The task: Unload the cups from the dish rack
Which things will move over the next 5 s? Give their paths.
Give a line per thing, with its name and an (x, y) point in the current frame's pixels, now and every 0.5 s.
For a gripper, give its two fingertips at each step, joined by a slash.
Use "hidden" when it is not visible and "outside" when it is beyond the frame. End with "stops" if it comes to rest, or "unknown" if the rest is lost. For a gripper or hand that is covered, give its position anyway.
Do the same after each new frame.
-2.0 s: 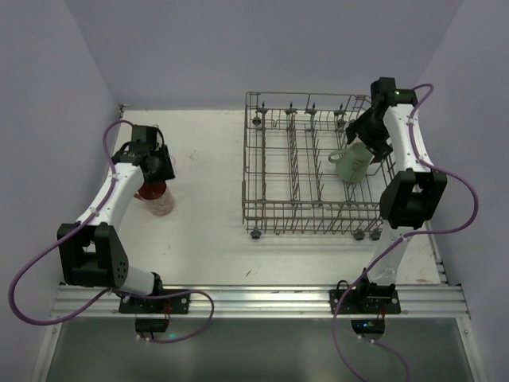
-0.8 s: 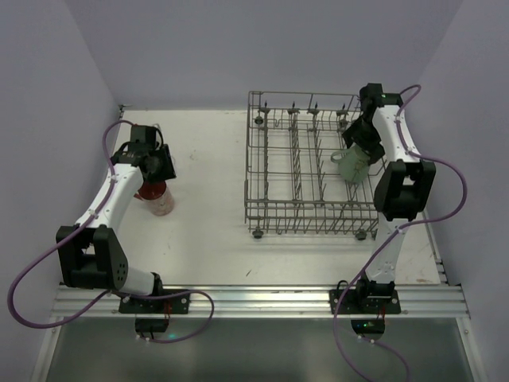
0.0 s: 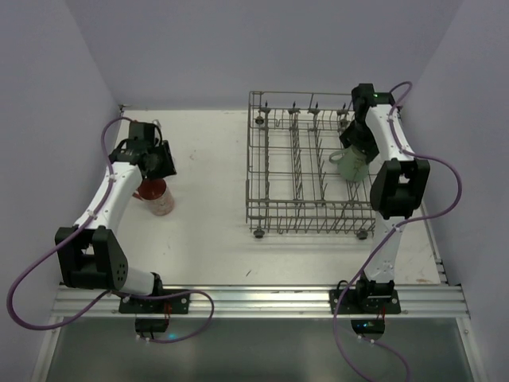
pale green mug: (352, 162) (348, 151) (345, 138) (330, 127) (316, 117) (311, 112) (308, 119) (305, 119) (306, 115) (306, 112) (309, 105)
robot's left gripper: (165, 176)/(175, 173) (170, 159)/(180, 156) (203, 154)/(209, 148) (253, 121)/(254, 109) (273, 124)/(272, 109) (287, 140)/(287, 126) (291, 142)/(291, 128) (295, 136)/(295, 125) (297, 131)/(296, 122) (298, 129)/(298, 123) (299, 125)/(298, 119)
robot's right gripper: (349, 149)/(367, 162) (344, 141)/(363, 154) (344, 124)/(364, 139) (330, 114)/(351, 129) (318, 108)/(338, 121) (311, 106)/(330, 116) (307, 113)/(326, 122) (304, 116)/(322, 123) (305, 114)/(322, 121) (306, 115)/(324, 120) (306, 113)/(325, 116)

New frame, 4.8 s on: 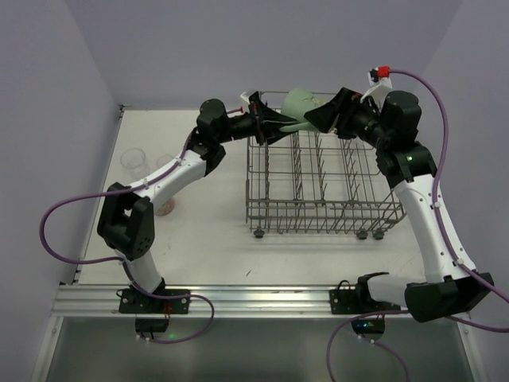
pale green mug: (306, 110) (313, 98) (318, 88) (301, 86) (283, 84) (262, 82) (238, 92) (223, 108) (210, 122) (202, 129) (198, 123)
robot's left gripper: (298, 128)/(298, 122) (311, 103)/(310, 98) (312, 107)/(311, 102) (314, 117)/(314, 112) (299, 108)/(299, 103) (255, 94)/(256, 89) (221, 95)/(223, 91) (210, 119)/(213, 116) (204, 129)/(207, 126) (198, 137)/(202, 135) (194, 129)/(197, 127)
robot's right gripper: (306, 115)/(324, 118) (317, 98)/(336, 97) (316, 99)/(337, 98) (316, 108)/(340, 108) (316, 116)/(338, 114) (321, 111)/(344, 110) (317, 110)/(338, 112) (316, 111)/(337, 113) (315, 113)/(336, 116) (313, 116)/(334, 119) (304, 123)/(323, 129)

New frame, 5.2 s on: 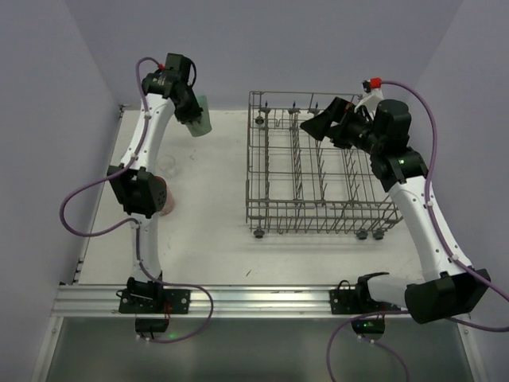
pale green mug: (198, 116) (195, 121) (194, 130) (195, 132) (194, 136) stops
robot's left gripper: (195, 122)/(199, 120) (195, 124)/(198, 123) (194, 130)/(198, 129) (195, 132)/(198, 131) (195, 148)/(198, 147) (197, 155)/(200, 153) (198, 161)/(208, 156) (196, 152)/(208, 147) (200, 141)/(211, 135) (226, 144)/(238, 140) (231, 145)/(242, 142)
robot's right gripper: (302, 125)/(321, 130) (299, 129)/(318, 135) (299, 133)/(318, 139) (299, 134)/(318, 140) (299, 134)/(317, 140) (298, 128)/(318, 134) (336, 100)/(359, 116) (351, 113)/(374, 127) (355, 124)/(374, 136) (352, 122)/(371, 133) (352, 123)/(370, 133)

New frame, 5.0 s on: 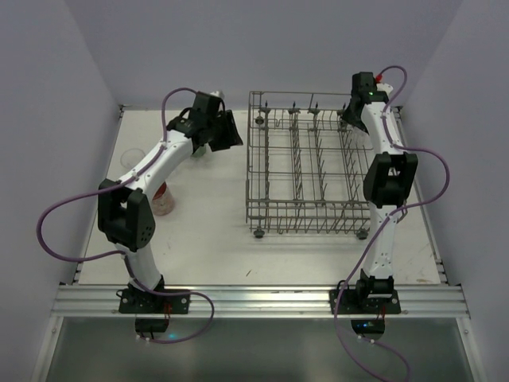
small clear faceted glass: (359, 135) (359, 135) (359, 135) (359, 135) (363, 118) (357, 114) (318, 121) (289, 126) (284, 124) (273, 123) (231, 122)
robot's left gripper: (231, 146)/(242, 143) (231, 148)/(242, 145) (231, 148)/(242, 145) (230, 148)/(241, 145) (228, 140)/(239, 136) (245, 140)/(253, 132) (265, 131)/(268, 121) (273, 123)/(274, 112) (279, 124)/(278, 113) (280, 120)/(280, 119) (226, 107)/(226, 106)
robot's right gripper: (352, 122)/(370, 133) (358, 125)/(373, 134) (358, 126)/(369, 133) (357, 126)/(368, 132) (365, 104)/(377, 112) (357, 103)/(368, 114) (321, 109)/(327, 120) (292, 114)/(297, 125) (286, 113)/(290, 124) (282, 113)/(289, 131) (302, 116)/(312, 135)

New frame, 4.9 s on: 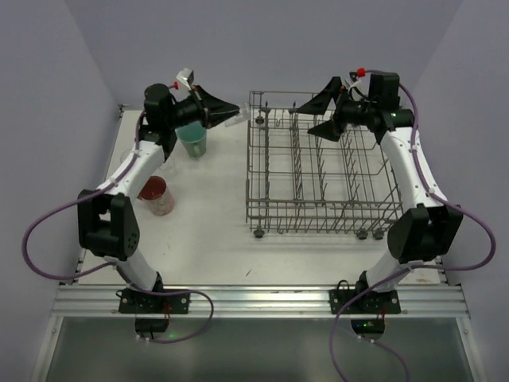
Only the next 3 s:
small clear faceted glass: (236, 115) (207, 157) (191, 189) (189, 199) stops
robot's left gripper: (239, 109)/(239, 109) (199, 153)/(200, 152) (196, 194)/(197, 194) (194, 204)/(196, 204) (188, 205)/(199, 204) (187, 180)/(203, 177) (195, 174)/(212, 170)
robot's right gripper: (297, 112)/(307, 131) (302, 143)/(314, 161) (304, 150)/(321, 166) (306, 155)/(323, 170) (306, 156)/(323, 171) (310, 160)/(331, 172) (312, 177)/(333, 188)

